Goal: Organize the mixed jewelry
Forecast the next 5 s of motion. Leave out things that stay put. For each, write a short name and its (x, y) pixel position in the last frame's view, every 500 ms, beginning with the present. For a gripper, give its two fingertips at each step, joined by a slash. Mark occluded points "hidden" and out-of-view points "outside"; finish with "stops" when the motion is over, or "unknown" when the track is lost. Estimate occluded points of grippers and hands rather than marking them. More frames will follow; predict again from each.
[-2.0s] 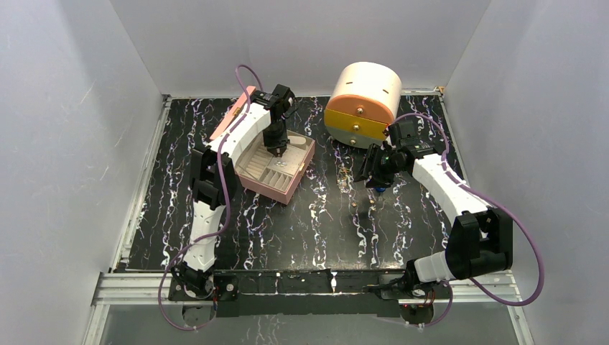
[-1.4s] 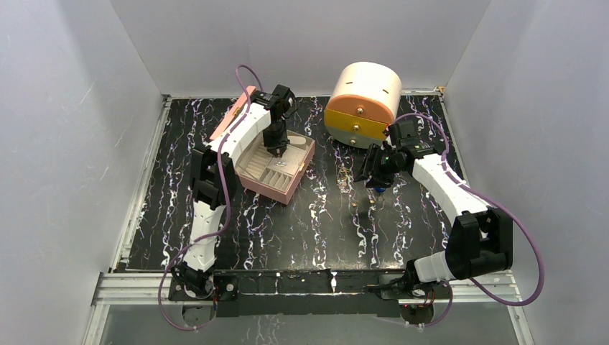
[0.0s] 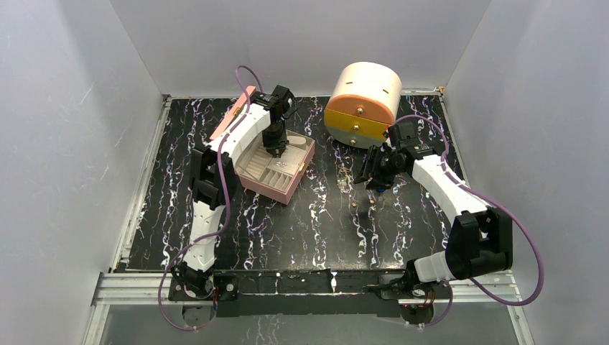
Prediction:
small earring: (285, 152) (285, 152) hidden (285, 152) (285, 152) (285, 152) (285, 152) (284, 161) (279, 175) stops
robot's left gripper: (278, 157)/(281, 157) (276, 157)/(283, 156) (277, 156)/(286, 155) (261, 136)/(271, 134) (243, 155)/(254, 150) (233, 168)/(253, 157) (239, 169)/(260, 158) (238, 173)/(260, 162) (236, 174)/(255, 168) (265, 170)/(276, 171) (272, 174)/(278, 175)
robot's right gripper: (356, 182)/(366, 187) (355, 181)/(367, 187) (354, 180)/(366, 186) (315, 164)/(328, 165) (275, 149)/(286, 147) (273, 133)/(286, 131) (289, 130)/(306, 129) (289, 147)/(305, 147) (292, 176)/(308, 178) (301, 160)/(318, 162) (311, 170)/(328, 173)

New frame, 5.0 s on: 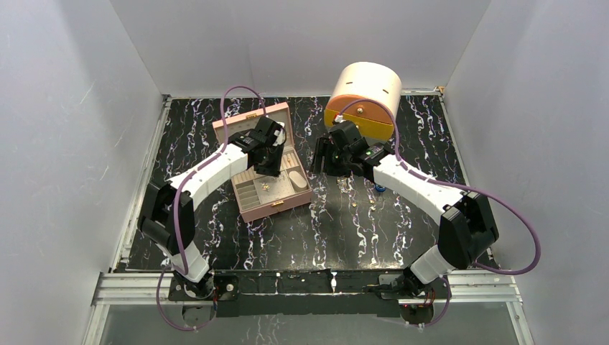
small earring: (277, 178) (277, 178) (276, 174) (278, 166) (283, 156) (287, 146) (287, 143) (285, 147) stops
robot's left gripper: (272, 174)/(278, 175) (274, 176)/(278, 177) (274, 175)/(275, 175) (279, 167)/(281, 166) (280, 147)/(280, 145) (288, 145)/(288, 143) stops
robot's right gripper: (311, 170)/(328, 172) (311, 170)/(329, 173) (312, 171)/(329, 173) (304, 175)/(321, 176) (299, 158)/(310, 159) (286, 148)/(294, 149) (284, 147)/(290, 146) stops

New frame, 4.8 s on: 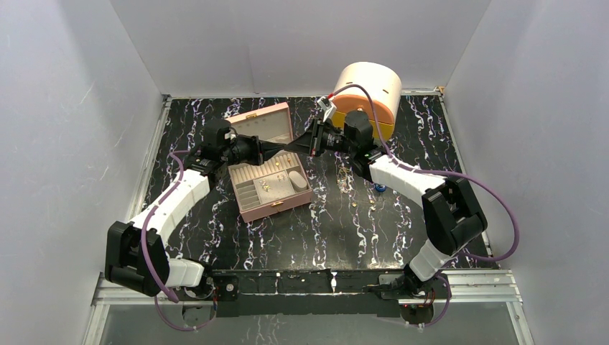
small earring: (284, 147) (285, 148) (288, 149) (279, 165) (273, 177) (271, 179) (271, 182) (270, 181) hidden hidden hidden
robot's left gripper: (286, 146)/(286, 145) (285, 151)/(285, 140) (264, 160)/(269, 145) (226, 183)/(240, 169) (231, 204)/(244, 191) (233, 203)/(245, 191) (231, 201)/(243, 189) stops
robot's right gripper: (284, 147)/(285, 147) (285, 147)/(286, 147) (289, 147)/(290, 147) (278, 163)/(279, 163) (273, 174)/(274, 174) (272, 178)/(273, 177) (271, 180)/(272, 180) (271, 178)/(272, 178) (271, 180)/(272, 180) (271, 180)/(272, 179) (265, 181)/(271, 179)

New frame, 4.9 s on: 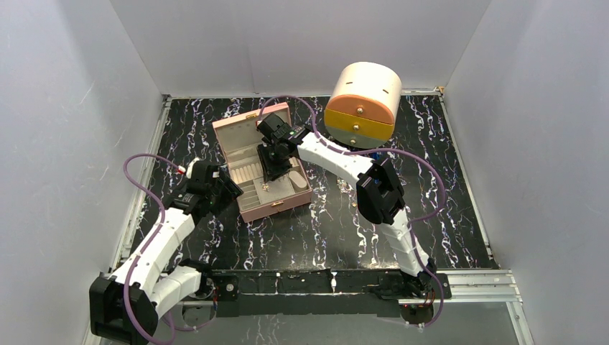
robot's left gripper: (228, 203)/(241, 191) (227, 203)/(240, 191) (219, 182)/(234, 169) (194, 154)/(220, 142) (241, 144)/(261, 134) (248, 144)/(264, 134) (273, 150)/(293, 148) (327, 181)/(342, 186) (344, 201)/(356, 206) stops
robot's right gripper: (266, 181)/(272, 179) (264, 179)/(270, 178) (272, 169)/(282, 166) (343, 157)/(357, 159) (352, 198)/(361, 198) (350, 201)/(355, 201) (354, 199)/(357, 199) (372, 192)/(378, 195) (381, 200)/(386, 204) stops

